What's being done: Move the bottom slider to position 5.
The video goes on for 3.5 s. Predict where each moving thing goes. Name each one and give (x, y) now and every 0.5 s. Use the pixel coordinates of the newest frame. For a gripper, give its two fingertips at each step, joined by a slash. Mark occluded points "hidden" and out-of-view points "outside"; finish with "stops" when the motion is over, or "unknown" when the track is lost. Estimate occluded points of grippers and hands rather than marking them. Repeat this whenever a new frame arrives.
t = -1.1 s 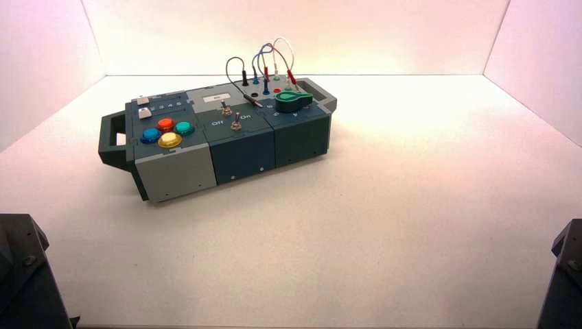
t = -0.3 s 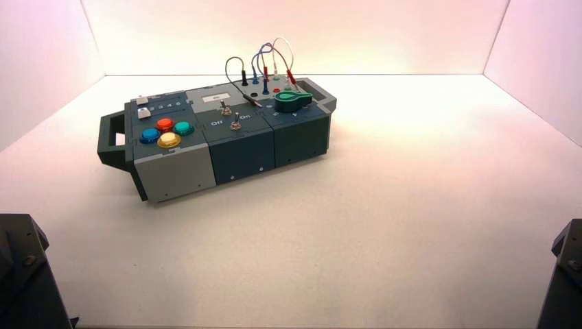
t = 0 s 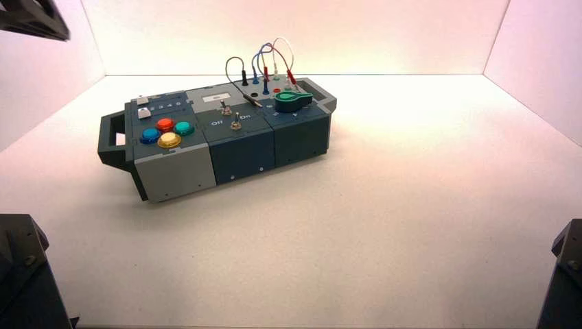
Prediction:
white slider knob: (145, 113) (145, 113) (145, 113) (149, 112) (157, 110) (165, 108) stops
robot's left gripper: (49, 29)/(49, 29) (96, 58)/(96, 58) (118, 87)/(118, 87) (126, 106)/(126, 106) (139, 108)/(139, 108) (153, 107)/(153, 107) (168, 104)/(168, 104) (180, 102)/(180, 102)

